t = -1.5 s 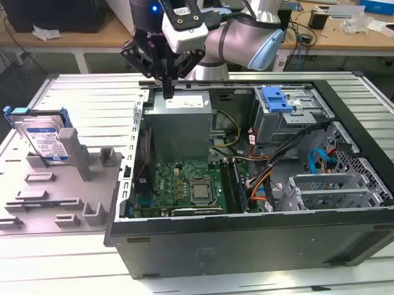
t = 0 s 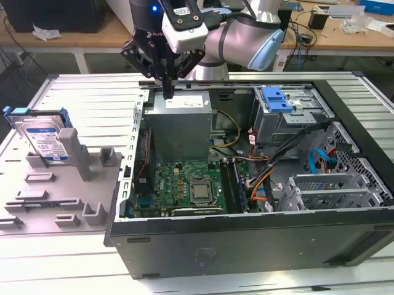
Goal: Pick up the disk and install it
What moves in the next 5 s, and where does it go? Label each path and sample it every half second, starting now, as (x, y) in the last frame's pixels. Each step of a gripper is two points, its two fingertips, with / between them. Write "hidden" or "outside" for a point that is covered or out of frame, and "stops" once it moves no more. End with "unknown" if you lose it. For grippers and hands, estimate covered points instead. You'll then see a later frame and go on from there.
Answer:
gripper: (172, 99)/(171, 99) (165, 98)/(165, 98) (151, 96)/(151, 96) (140, 95)/(140, 95) (126, 94)/(125, 94) (111, 93)/(111, 93) (97, 92)/(96, 92) (83, 91)/(83, 91) (71, 91)/(71, 91) (55, 91)/(55, 91) (43, 91)/(42, 91)

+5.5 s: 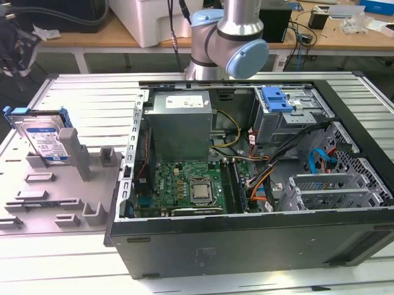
gripper: (29, 90)/(29, 90) (17, 90)/(17, 90) (16, 90)/(16, 90) (16, 90)/(16, 90) (16, 90)/(16, 90) (16, 90)/(16, 90) (16, 90)/(15, 90) (23, 89)/(6, 93) (25, 89)/(3, 94) stops

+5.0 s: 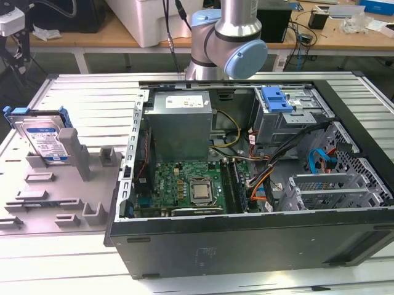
gripper: (24, 88)/(2, 97) (22, 88)/(2, 98) (20, 88)/(2, 99) (19, 88)/(3, 100) (18, 89)/(4, 101) (17, 89)/(4, 102) (16, 90)/(4, 102) (16, 90)/(4, 102) (15, 92)/(6, 104) (16, 93)/(8, 105) (16, 94)/(9, 106)

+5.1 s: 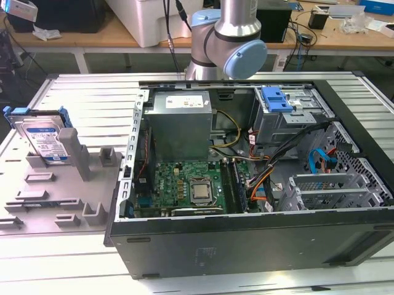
gripper: (16, 94)/(9, 106) (16, 95)/(9, 107) (18, 97)/(10, 109) (22, 98)/(13, 110) (23, 101)/(15, 113) (24, 103)/(16, 115) (25, 106)/(17, 118) (26, 108)/(18, 120) (26, 110)/(18, 122) (27, 112)/(19, 124) (28, 114)/(20, 126)

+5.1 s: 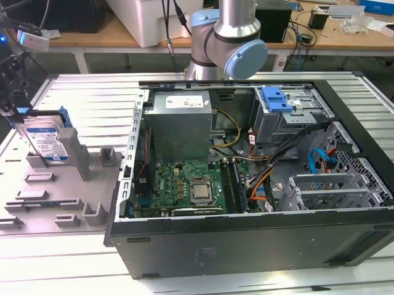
gripper: (28, 114)/(20, 126) (29, 116)/(21, 128) (29, 117)/(22, 129) (30, 118)/(22, 131) (30, 120)/(23, 132) (31, 121)/(24, 133) stops

